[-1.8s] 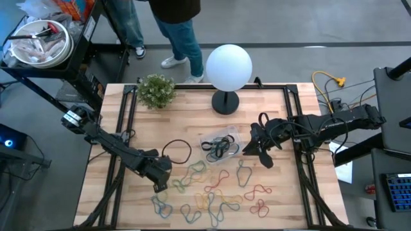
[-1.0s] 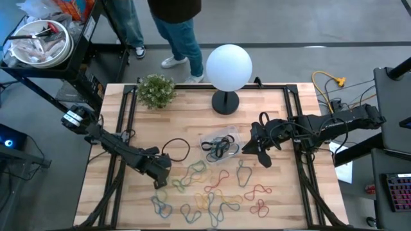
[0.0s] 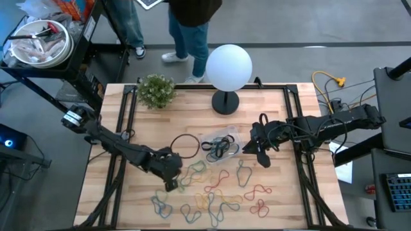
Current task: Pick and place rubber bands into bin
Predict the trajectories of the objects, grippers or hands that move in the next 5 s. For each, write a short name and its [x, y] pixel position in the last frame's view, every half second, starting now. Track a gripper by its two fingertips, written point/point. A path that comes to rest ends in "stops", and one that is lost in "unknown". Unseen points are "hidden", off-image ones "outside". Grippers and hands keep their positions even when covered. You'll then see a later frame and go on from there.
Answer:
green rubber band: hidden [198, 153] [212, 143] [215, 143] stops
robot's left gripper: [182, 171]/[182, 171] [204, 140]/[204, 140] [213, 137]/[213, 137] [213, 138]/[214, 141] [211, 147]/[212, 150] [206, 150]/[207, 155] [204, 159]/[204, 164] stops
robot's right gripper: [243, 152]/[242, 150] [242, 152]/[242, 149] [243, 152]/[242, 150] [243, 152]/[242, 150] [247, 164]/[247, 162] [252, 167]/[252, 165] [249, 173]/[249, 171] [250, 172]/[250, 169] stops

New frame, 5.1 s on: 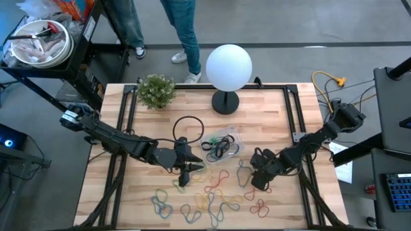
blue rubber band: [244, 174] [244, 174] [244, 174] [244, 174] [244, 174] [244, 174] [242, 178] hidden [236, 173] [227, 153] [223, 147]
robot's right gripper: [251, 174]/[254, 169] [252, 174]/[254, 170] [250, 174]/[254, 171] [249, 175]/[252, 172] [251, 176]/[252, 175] [250, 181]/[250, 181] [249, 185]/[249, 185] [242, 182]/[242, 182] [236, 164]/[236, 164] [233, 130]/[233, 130] [227, 125]/[227, 125]

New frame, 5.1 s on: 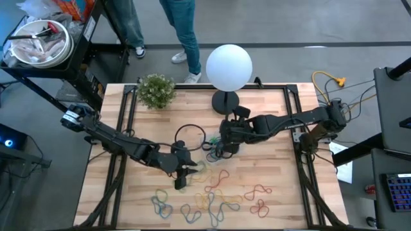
green rubber band: [180, 185] [180, 185] [180, 185] [180, 185] [180, 185] [180, 185] [180, 185] hidden hidden [190, 161] [203, 151]
robot's left gripper: [197, 166]/[197, 170] [193, 166]/[194, 170] [191, 165]/[191, 169] [187, 167]/[187, 172] [175, 172]/[175, 177] [174, 178]/[174, 182] [176, 178]/[176, 182] [175, 179]/[175, 179] [173, 174]/[173, 174] [187, 150]/[187, 150] [208, 139]/[208, 139]
robot's right gripper: [227, 127]/[227, 126] [229, 133]/[229, 133] [222, 141]/[222, 140] [227, 152]/[227, 146] [246, 169]/[245, 163] [253, 178]/[252, 174] [254, 183]/[253, 179] [254, 183]/[253, 179] [255, 181]/[254, 178] stops

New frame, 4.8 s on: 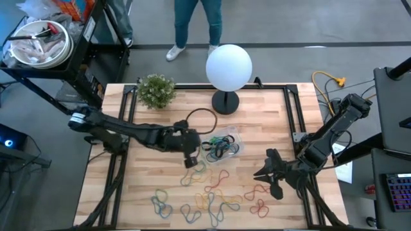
green rubber band: [198, 152] [210, 148] [215, 147] stops
red rubber band: [258, 192] [258, 192] [258, 192] [258, 192] [258, 192] [258, 192] [257, 192] [256, 192] [250, 186] [237, 170] [226, 148]
robot's left gripper: [200, 143]/[200, 143] [210, 137]/[210, 137] [210, 138]/[211, 142] [206, 141]/[206, 146] [203, 149]/[203, 153] [200, 157]/[201, 161] [198, 163]/[198, 168] [196, 168]/[197, 172] [187, 170]/[187, 174] [176, 174]/[177, 178] [170, 181]/[172, 185]
robot's right gripper: [254, 179]/[254, 176] [253, 176]/[253, 174] [255, 176]/[255, 174] [259, 183]/[259, 180] [258, 187]/[258, 185] [256, 188]/[256, 185] [258, 188]/[257, 188] [253, 189]/[253, 189] [245, 180]/[245, 180] [234, 164]/[234, 164] [228, 135]/[228, 135]

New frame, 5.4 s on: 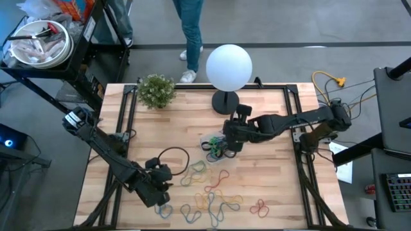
robot's left gripper: [172, 180]/[173, 184] [173, 178]/[175, 182] [173, 177]/[175, 181] [169, 183]/[170, 188] [160, 186]/[160, 190] [158, 186]/[158, 190] [157, 189]/[157, 192] [158, 189]/[158, 193] [158, 189]/[158, 191] [159, 188]/[159, 188] [165, 189]/[165, 189]
robot's right gripper: [229, 124]/[229, 124] [232, 132]/[232, 132] [228, 144]/[228, 142] [225, 149]/[226, 143] [226, 164]/[225, 158] [229, 172]/[227, 167] [229, 173]/[228, 168] [228, 172]/[227, 169] [228, 172]/[227, 169] [229, 173]/[229, 170] [240, 174]/[239, 171]

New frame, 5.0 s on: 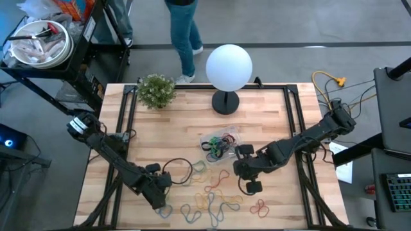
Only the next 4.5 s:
green rubber band: hidden hidden hidden [201, 165] [211, 153] [218, 147] stops
robot's left gripper: [165, 189]/[165, 189] [170, 188]/[170, 188] [179, 181]/[179, 181] [197, 156]/[197, 156] [212, 132]/[212, 132] [215, 141]/[215, 141] [217, 139]/[217, 142] [206, 149]/[206, 153] [189, 155]/[190, 160] [187, 156]/[188, 161]
robot's right gripper: [240, 174]/[239, 171] [245, 179]/[244, 176] [246, 177]/[246, 175] [252, 177]/[251, 174] [254, 180]/[253, 177] [251, 183]/[251, 181] [258, 192]/[257, 189] [260, 199]/[259, 197] [260, 198]/[259, 196] [261, 203]/[260, 200]

